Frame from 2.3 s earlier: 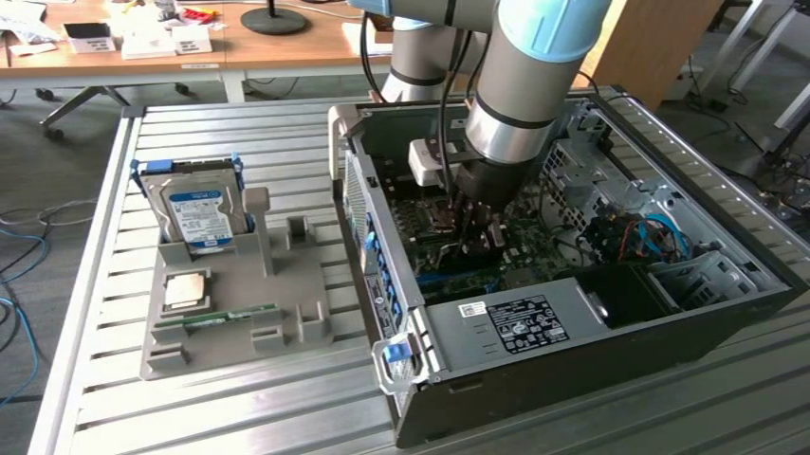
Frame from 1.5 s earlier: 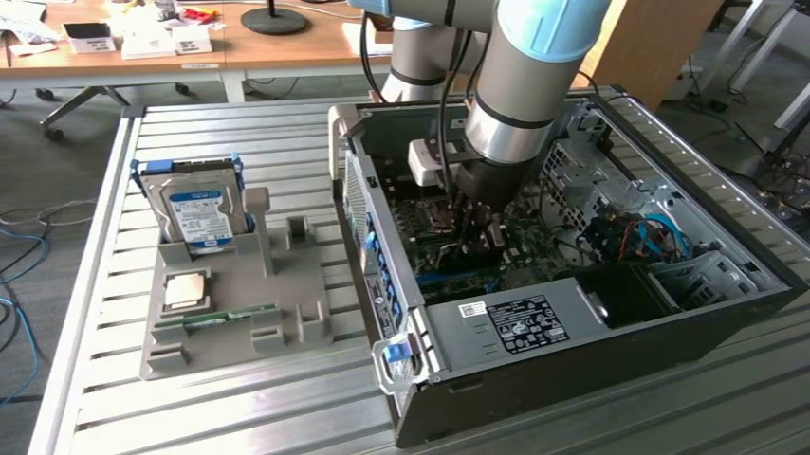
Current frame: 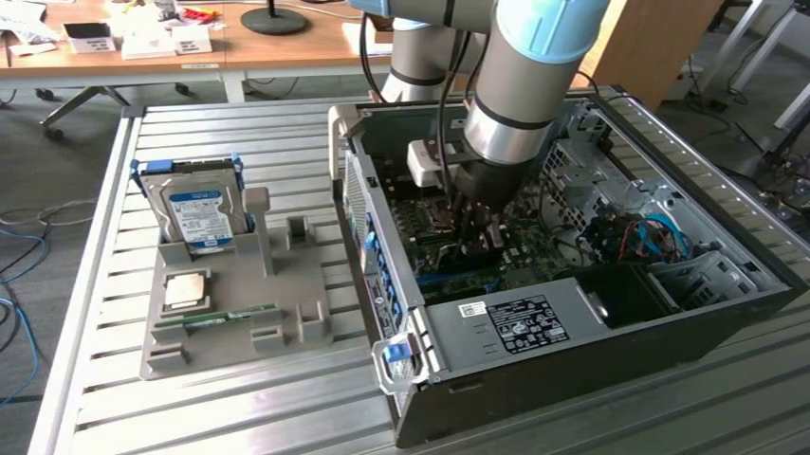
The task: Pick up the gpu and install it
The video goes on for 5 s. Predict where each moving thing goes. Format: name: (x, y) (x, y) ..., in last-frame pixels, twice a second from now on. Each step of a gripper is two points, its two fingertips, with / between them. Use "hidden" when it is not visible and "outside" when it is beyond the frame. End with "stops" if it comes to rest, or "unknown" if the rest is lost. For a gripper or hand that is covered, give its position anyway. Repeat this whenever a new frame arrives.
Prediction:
gripper: (456, 247)/(460, 257) (455, 247)/(460, 258) (454, 248)/(459, 258) (454, 248)/(458, 259) (454, 248)/(458, 259) (453, 248)/(458, 259) (452, 242)/(461, 264) (450, 234)/(464, 270) (449, 229)/(466, 272) (449, 228)/(467, 271) (450, 223)/(468, 266)

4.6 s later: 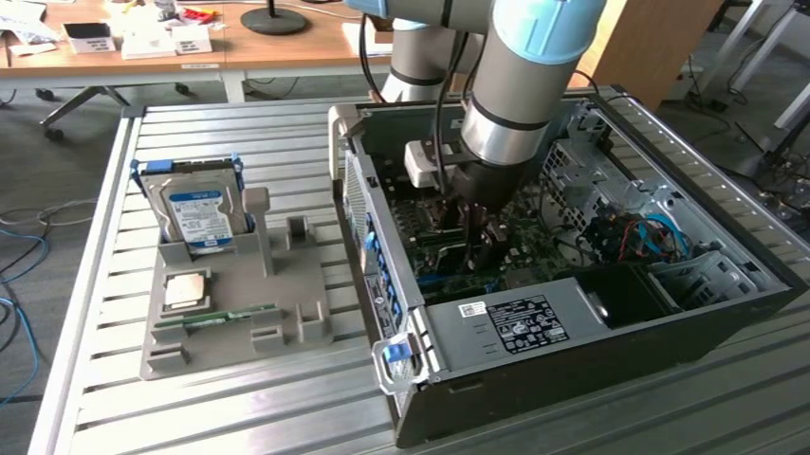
gripper: (449, 227)/(467, 270) (451, 222)/(469, 265) (453, 214)/(471, 257) (454, 206)/(474, 250) (456, 199)/(476, 243) (458, 192)/(479, 236) (460, 186)/(480, 230) stops

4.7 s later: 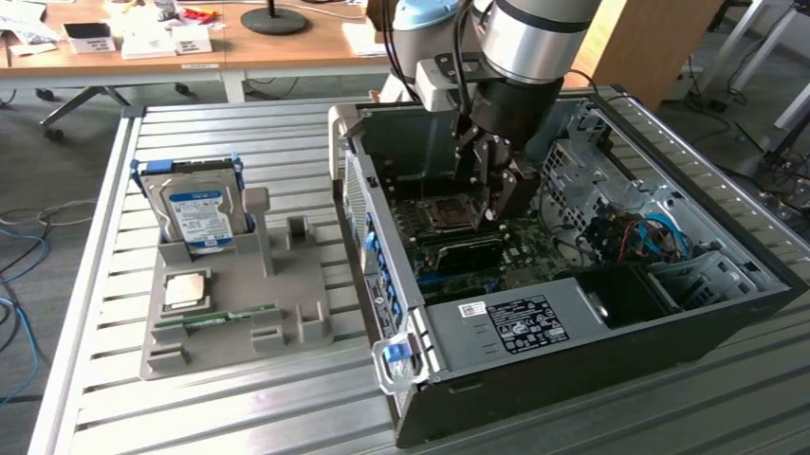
gripper: (461, 181)/(482, 225) (461, 182)/(482, 225) (463, 189)/(478, 221) (465, 196)/(475, 217) (468, 203)/(471, 210) (469, 206)/(470, 207) stops

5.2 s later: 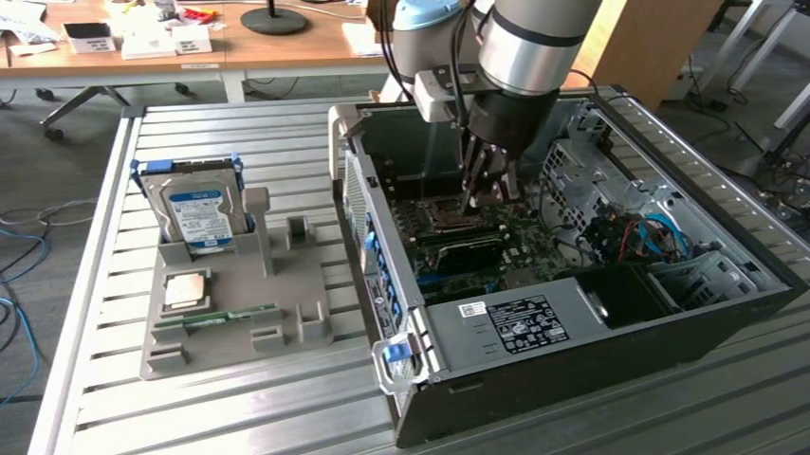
gripper: (468, 213)/(468, 213) (467, 216)/(467, 217) (466, 217)/(467, 217) (468, 217)/(468, 217) (468, 217)/(468, 218) (467, 221)/(467, 222) (467, 222)/(467, 222) (466, 224)/(466, 225) stops

